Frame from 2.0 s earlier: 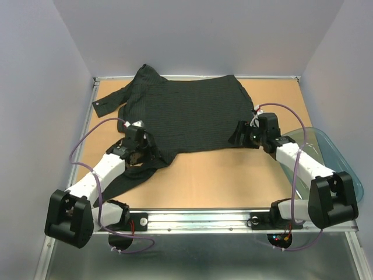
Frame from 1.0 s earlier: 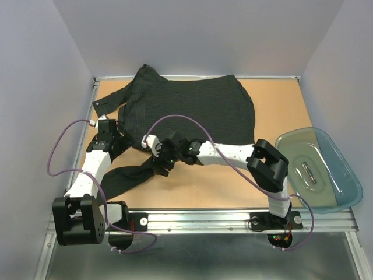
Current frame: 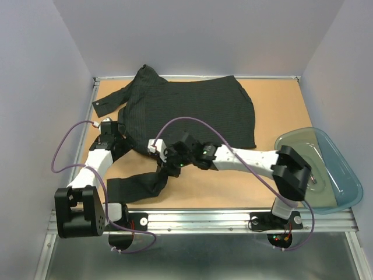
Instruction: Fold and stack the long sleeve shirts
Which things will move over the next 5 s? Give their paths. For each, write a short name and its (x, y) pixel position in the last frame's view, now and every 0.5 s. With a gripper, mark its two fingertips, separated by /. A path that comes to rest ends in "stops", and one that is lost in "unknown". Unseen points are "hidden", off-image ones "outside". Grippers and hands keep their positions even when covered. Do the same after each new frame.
translucent blue plastic bin: (319, 170) (319, 170) (318, 169) (318, 169) (318, 169) (318, 169) (318, 169) (317, 168) (315, 167) (311, 166) (311, 166)
robot's right gripper: (159, 176)/(159, 176) (169, 179)/(169, 179) (181, 164)/(189, 154) (158, 198)/(161, 181) (156, 201)/(157, 184) (157, 189)/(157, 189) (148, 150)/(148, 150) (151, 140)/(151, 140) (193, 168)/(193, 168) (218, 150)/(225, 149) (217, 143)/(234, 142)

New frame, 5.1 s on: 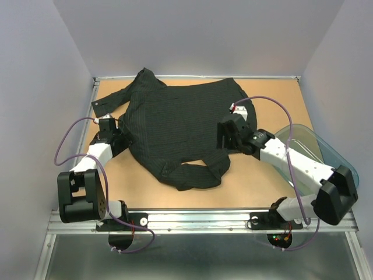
dark pinstriped long sleeve shirt: (184, 126) (183, 126) (183, 125) (180, 125) (178, 125) (176, 124) (176, 124) (176, 124) (176, 124) (174, 121) (175, 120)
robot's left gripper: (122, 149)/(135, 141) (138, 141)/(151, 134) (139, 143)/(150, 134) (122, 145)/(133, 134) (123, 163)/(132, 153) (126, 162)/(135, 153) (131, 159)/(136, 154) (135, 159)/(135, 159) (131, 157)/(131, 157) (130, 148)/(130, 148) (130, 139)/(130, 139)
robot's right gripper: (219, 142)/(235, 141) (226, 134)/(239, 137) (223, 132)/(235, 134) (218, 123)/(233, 127) (227, 128)/(241, 135) (234, 134)/(246, 144) (235, 138)/(244, 148) (242, 144)/(242, 144) (246, 136)/(246, 136) (242, 117)/(242, 117) (238, 112)/(238, 112)

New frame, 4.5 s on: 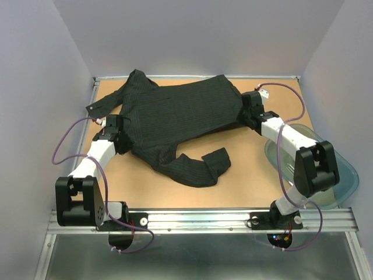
dark pinstriped long sleeve shirt: (174, 121) (175, 120) (175, 118) (175, 118) (175, 118) (175, 118) (175, 118) (175, 118) (175, 118) (175, 116) (174, 111)
robot's left gripper: (130, 148)/(130, 148) (130, 139)/(130, 139) (131, 137)/(131, 137) (126, 133)/(137, 126) (120, 132)/(134, 123) (121, 147)/(135, 139) stops
robot's right gripper: (242, 117)/(242, 117) (238, 112)/(238, 112) (235, 115)/(235, 115) (225, 111)/(240, 112) (209, 142)/(224, 137) (207, 167)/(217, 159) (213, 159)/(221, 151) (217, 148)/(226, 140) (213, 154)/(223, 144) (215, 151)/(215, 151) (199, 74)/(199, 74)

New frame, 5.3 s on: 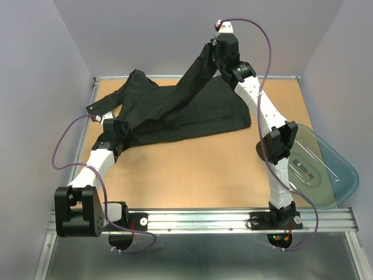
robot's left gripper: (120, 147)/(134, 139) (125, 150)/(139, 142) (134, 131)/(146, 123) (124, 133)/(137, 126) (124, 133)/(137, 129) (128, 134)/(134, 133) (130, 134)/(130, 134) (129, 141)/(129, 141) (123, 153)/(129, 150) (130, 143)/(143, 136) (143, 147)/(153, 140)
robot's right gripper: (208, 55)/(208, 55) (209, 52)/(210, 52) (194, 71)/(195, 71) (196, 81)/(197, 80) (195, 88)/(197, 87) (195, 88)/(196, 88) (196, 89)/(197, 88) (203, 89)/(204, 88) (205, 88)/(207, 87) (199, 74)/(200, 73) (191, 58)/(191, 58)

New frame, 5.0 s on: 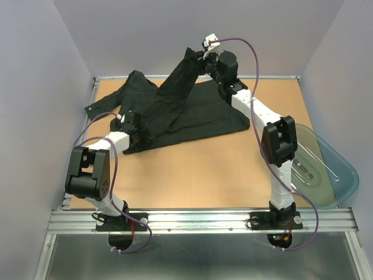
dark pinstriped long sleeve shirt: (171, 110) (169, 111) (168, 116) (168, 116) (168, 116) (169, 117) (170, 120) stops
robot's left gripper: (143, 147)/(153, 140) (144, 154)/(154, 146) (145, 149)/(156, 142) (144, 155)/(155, 148) (141, 155)/(152, 147) (135, 154)/(145, 146) (125, 155)/(134, 146) (121, 152)/(131, 143) (129, 152)/(138, 143) (126, 154)/(135, 145) (124, 154)/(133, 145)
robot's right gripper: (191, 58)/(191, 58) (183, 54)/(183, 54) (196, 80)/(197, 80) (215, 108)/(221, 102) (228, 111)/(242, 107) (232, 124)/(236, 124) (238, 137)/(242, 138) (227, 139)/(231, 140) (162, 148)/(165, 147) (174, 156)/(176, 156) (198, 150)/(201, 150)

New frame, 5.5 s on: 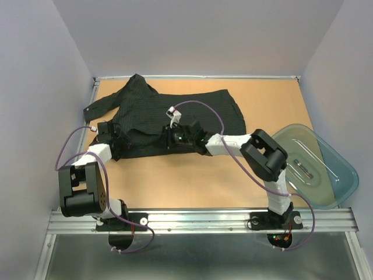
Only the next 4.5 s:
robot's right gripper: (154, 145)/(156, 145) (165, 152)/(168, 152) (208, 143)/(211, 143) (230, 142)/(235, 144) (230, 120)/(240, 123) (233, 132)/(243, 136) (236, 127)/(244, 129) (237, 130)/(239, 130) (238, 120)/(238, 120) (239, 115)/(239, 115)

